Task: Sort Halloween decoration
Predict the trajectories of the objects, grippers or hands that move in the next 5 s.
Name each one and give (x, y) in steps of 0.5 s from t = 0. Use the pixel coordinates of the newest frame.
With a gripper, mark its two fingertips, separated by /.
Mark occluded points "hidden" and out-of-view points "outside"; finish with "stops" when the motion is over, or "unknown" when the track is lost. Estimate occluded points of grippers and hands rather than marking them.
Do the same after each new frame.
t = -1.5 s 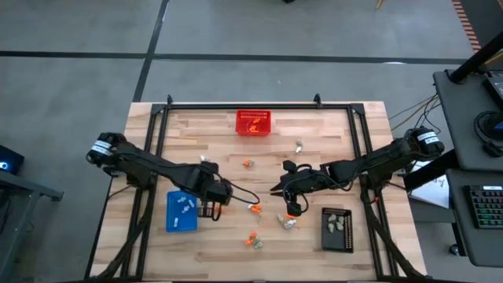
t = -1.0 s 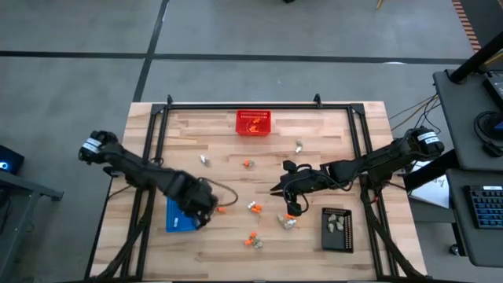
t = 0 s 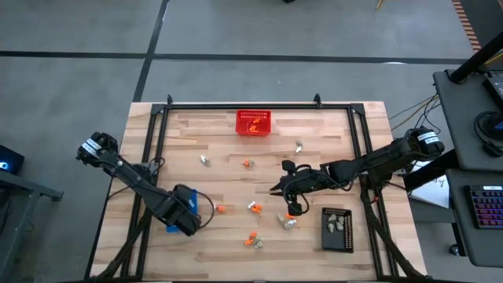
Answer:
robot's left gripper: (178, 212)/(178, 212) (181, 209)/(181, 209) (183, 209)/(184, 209) (184, 207)/(185, 208) (181, 206)/(185, 209) (202, 200)/(205, 204) (213, 167)/(215, 171) (227, 152)/(228, 156) (238, 142)/(239, 146) (238, 138)/(240, 142) (238, 138)/(240, 142)
robot's right gripper: (270, 194)/(270, 191) (269, 190)/(269, 187) (268, 189)/(268, 186) (268, 189)/(268, 186) (268, 189)/(268, 186) (266, 181)/(266, 178) (266, 164)/(266, 162) (266, 147)/(267, 145) (263, 146)/(264, 144) (258, 150)/(259, 148) (255, 156)/(256, 152)

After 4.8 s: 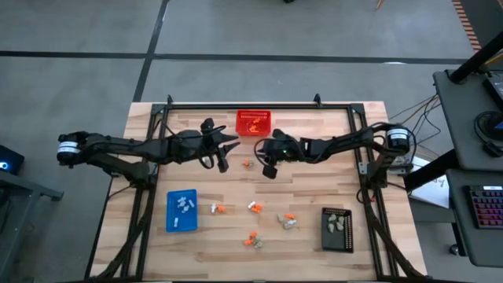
robot's right gripper: (257, 154)/(258, 151) (254, 156)/(255, 152) (254, 156)/(255, 152) (255, 155)/(256, 151) (254, 164)/(255, 153) (253, 165)/(254, 155) (248, 165)/(249, 154) (246, 164)/(247, 154) (245, 168)/(246, 158) (245, 168)/(246, 158) (246, 167)/(247, 163)

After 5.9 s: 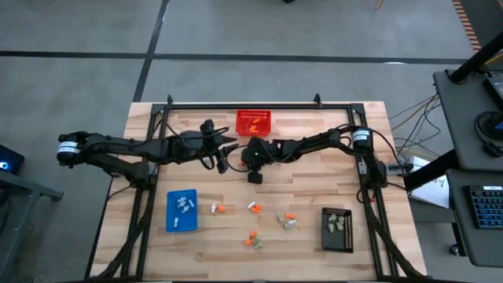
orange pumpkin decoration: (243, 164) (240, 161) hidden hidden hidden (249, 122) stops
robot's left gripper: (237, 140)/(239, 144) (237, 140)/(239, 143) (234, 136)/(235, 140) (234, 136)/(235, 140) (233, 136)/(235, 140) (233, 137)/(235, 140) (232, 138)/(234, 142) (234, 147)/(235, 151) (237, 158)/(238, 162) (238, 177)/(239, 181) (238, 192)/(238, 196)
robot's right gripper: (243, 163)/(243, 162) (241, 161)/(241, 160) (246, 136)/(246, 135) (249, 121)/(249, 120) (254, 121)/(255, 120) (252, 122)/(253, 120) (255, 123)/(256, 118) (267, 138)/(268, 134) (275, 160)/(275, 156) (276, 177)/(276, 173) (282, 192)/(282, 189)

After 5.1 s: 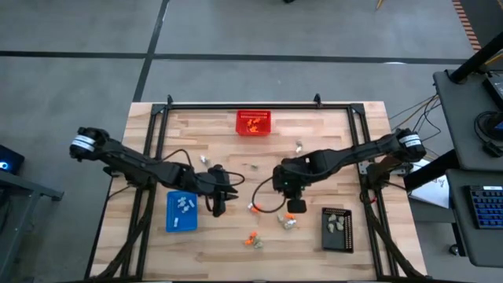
robot's left gripper: (238, 193)/(238, 197) (244, 201)/(244, 205) (232, 201)/(232, 205) (220, 206)/(220, 210) (221, 208)/(220, 214) (220, 204)/(219, 215) (221, 208)/(220, 214) (222, 207)/(222, 208) (228, 184)/(228, 185) (246, 130)/(246, 131) (249, 117)/(249, 118)

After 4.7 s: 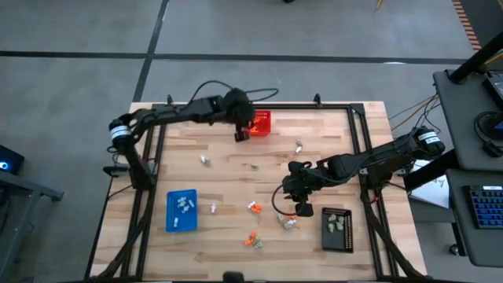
robot's left gripper: (250, 118)/(251, 119) (248, 121)/(248, 122) (247, 121)/(247, 125) (248, 121)/(248, 125) (249, 126)/(250, 129) (242, 137)/(244, 140) (233, 142)/(234, 146) stops
robot's right gripper: (285, 198)/(284, 195) (285, 198)/(284, 194) (284, 198)/(283, 195) (281, 191)/(281, 188) (274, 176)/(274, 174) (264, 167)/(264, 165) (257, 161)/(258, 159) (254, 163)/(255, 160) (254, 166)/(257, 158) (252, 168)/(254, 161) (252, 166)/(253, 164)

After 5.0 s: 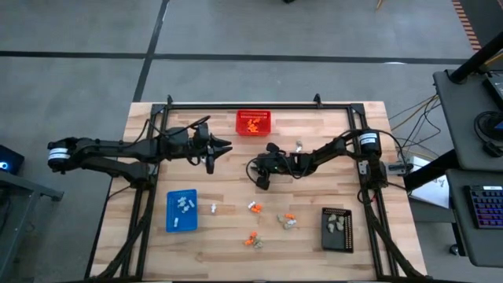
gray skull decoration: (253, 166) hidden hidden hidden hidden hidden hidden hidden (329, 222) stops
robot's left gripper: (232, 144)/(232, 147) (232, 144)/(233, 147) (232, 145)/(232, 148) (232, 145)/(232, 148) (232, 145)/(232, 148) (232, 145)/(232, 148) (231, 145)/(232, 149) (232, 146)/(233, 150) (234, 155)/(234, 158) stops
robot's right gripper: (252, 166)/(253, 164) (264, 171)/(265, 167) (297, 191)/(297, 188) (332, 217)/(333, 214) (339, 231)/(340, 228) (334, 238)/(336, 234) (334, 239)/(337, 232) (325, 234)/(328, 227) (295, 210)/(295, 202) (258, 196)/(257, 189) (250, 206)/(248, 199)

